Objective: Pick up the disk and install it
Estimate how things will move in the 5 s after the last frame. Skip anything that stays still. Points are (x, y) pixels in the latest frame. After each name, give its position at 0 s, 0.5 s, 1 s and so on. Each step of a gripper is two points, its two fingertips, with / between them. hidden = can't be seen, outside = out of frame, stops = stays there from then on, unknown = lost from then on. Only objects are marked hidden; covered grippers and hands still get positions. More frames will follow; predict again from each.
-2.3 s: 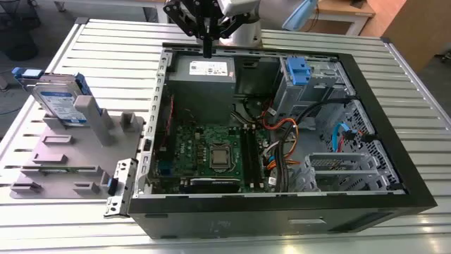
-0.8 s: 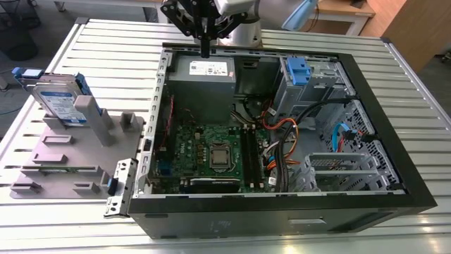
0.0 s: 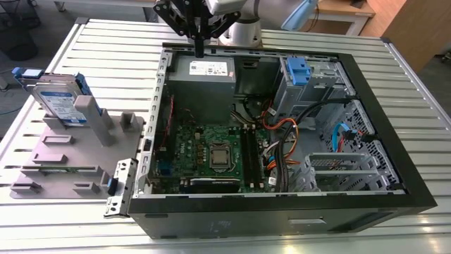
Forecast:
black two-finger robot gripper: (197, 57)/(202, 57) (195, 57)/(199, 57) (193, 56)/(197, 56) (192, 56)/(196, 56) (191, 56)/(195, 56) (188, 56)/(192, 56) (186, 56)/(190, 56) (185, 56)/(190, 56) (183, 56)/(187, 56) (181, 56)/(185, 56) (178, 56)/(182, 56)

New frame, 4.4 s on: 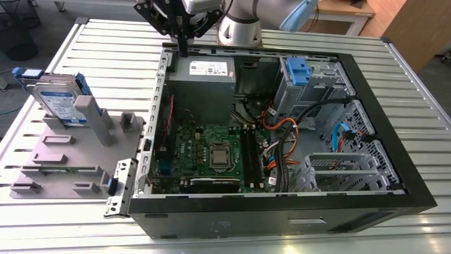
black two-finger robot gripper: (181, 56)/(185, 56) (179, 56)/(183, 56) (177, 56)/(182, 56) (177, 56)/(181, 56) (176, 56)/(180, 56) (173, 56)/(177, 56) (170, 56)/(174, 56) (166, 56)/(170, 56) (161, 55)/(165, 55) (156, 55)/(160, 55) (151, 55)/(155, 55)

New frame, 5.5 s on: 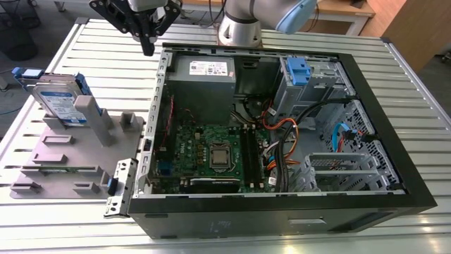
black two-finger robot gripper: (147, 55)/(151, 55) (143, 55)/(148, 55) (141, 54)/(145, 55) (137, 54)/(141, 55) (132, 54)/(136, 55) (125, 54)/(130, 55) (118, 55)/(122, 55) (111, 55)/(115, 55) (104, 55)/(108, 55) (97, 55)/(101, 55) (90, 54)/(94, 55)

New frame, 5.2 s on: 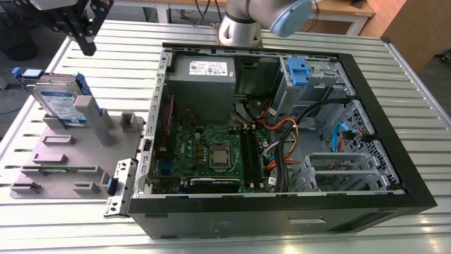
black two-finger robot gripper: (87, 54)/(91, 55) (78, 54)/(82, 55) (69, 54)/(73, 55) (61, 54)/(65, 55) (55, 54)/(59, 54) (52, 54)/(56, 55) (50, 54)/(54, 55) (48, 55)/(52, 56) (46, 55)/(50, 56) (45, 57)/(49, 58) (44, 60)/(48, 60)

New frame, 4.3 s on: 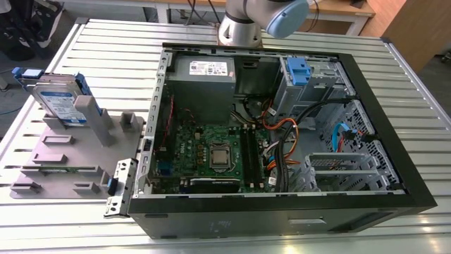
black two-finger robot gripper: (45, 56)/(49, 56) (44, 58)/(48, 59) (43, 61)/(47, 62) (42, 64)/(46, 65) (41, 66)/(45, 67) (39, 68)/(43, 69) (39, 71)/(43, 71) stops

